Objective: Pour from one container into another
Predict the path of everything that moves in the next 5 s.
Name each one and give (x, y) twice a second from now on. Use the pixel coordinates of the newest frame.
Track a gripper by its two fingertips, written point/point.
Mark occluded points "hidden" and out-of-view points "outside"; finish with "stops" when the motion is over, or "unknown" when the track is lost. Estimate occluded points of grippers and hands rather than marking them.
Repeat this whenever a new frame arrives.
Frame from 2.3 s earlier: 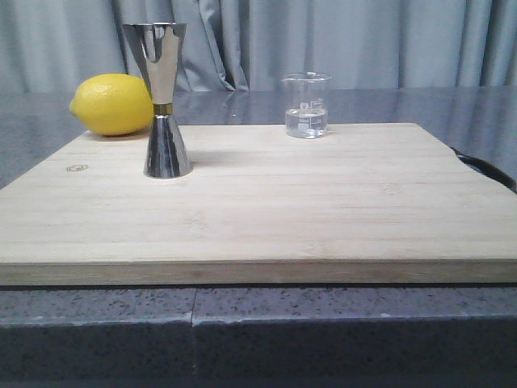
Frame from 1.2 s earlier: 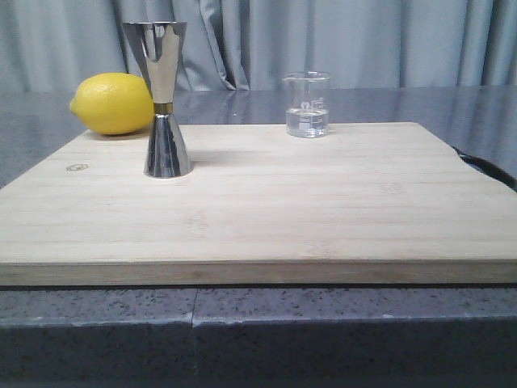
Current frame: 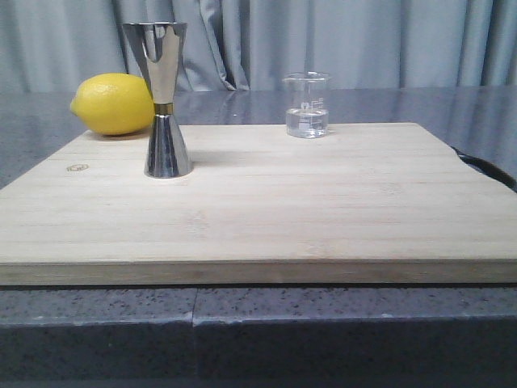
steel double-cone jigger: (162, 99) (162, 99) (162, 99) (162, 99) (162, 99) (162, 99) (162, 99) (162, 99) (162, 99) (163, 99) (164, 88)
robot's left gripper: outside outside outside outside outside (86, 76)/(94, 73) (114, 88)/(118, 88) (135, 86)/(145, 85) (184, 110)/(196, 115) (190, 93)/(197, 95) (200, 84)/(205, 85)

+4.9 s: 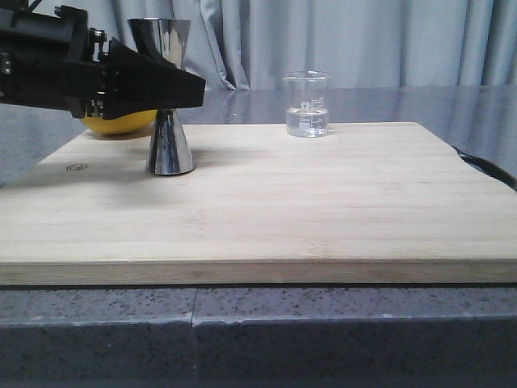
steel double-cone jigger: (166, 96) (158, 53) stops
robot's left gripper: (199, 92)/(204, 93) (195, 39)/(199, 40) stops
robot's right gripper: outside outside outside outside (332, 33)/(394, 25) (294, 87)/(352, 85) (278, 87)/(333, 83) (262, 99)/(313, 95) (272, 114)/(320, 109) (278, 115)/(309, 112) (281, 65)/(313, 58)

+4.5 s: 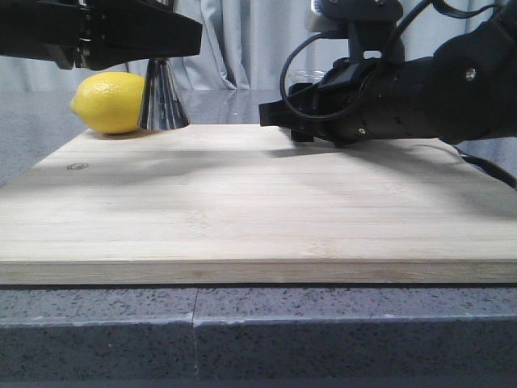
robot's right gripper: (278, 115)/(309, 112) (281, 65)/(313, 58) (258, 10)/outside outside outside outside outside outside outside outside outside

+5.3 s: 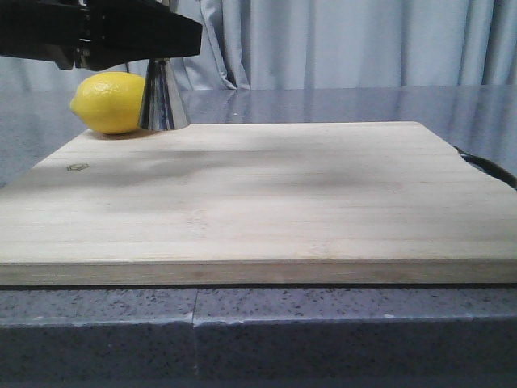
small clear glass beaker: hidden hidden hidden (428, 8) (403, 79) (388, 100) (391, 108) stops
robot's right gripper: outside outside outside (383, 32)/(404, 29) (363, 109)/(379, 99) (353, 128)/(367, 116) (351, 138)/(369, 122) (364, 136)/(387, 124) (413, 79)/(449, 82) (491, 1)/outside outside

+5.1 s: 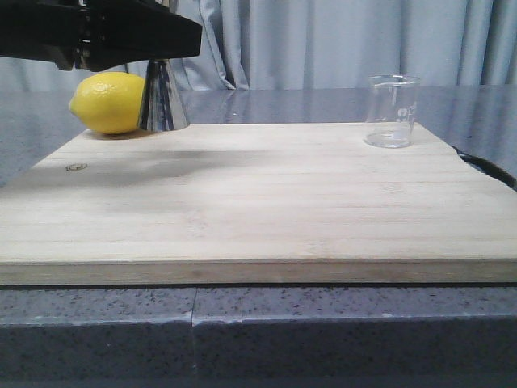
steel double-cone jigger: (160, 53) (167, 57) (185, 67) (207, 58) (211, 74) (211, 74) (209, 76) (210, 74) (211, 87) (213, 96) (213, 97)
robot's left gripper: (194, 38)/(199, 39) (194, 38)/(199, 39) (221, 51)/(226, 53) (241, 46)/(246, 47) (245, 64)/(250, 66) (245, 64)/(250, 65) (243, 67)/(249, 69) (244, 66)/(249, 68) (246, 82)/(251, 84) (247, 94)/(253, 97) (243, 78)/(253, 85)

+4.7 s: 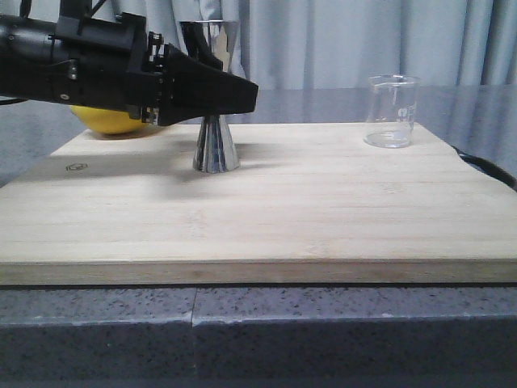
robot's left gripper: (245, 93)/(254, 97) (223, 73)/(233, 85) (121, 30)/(141, 44) outside outside stops

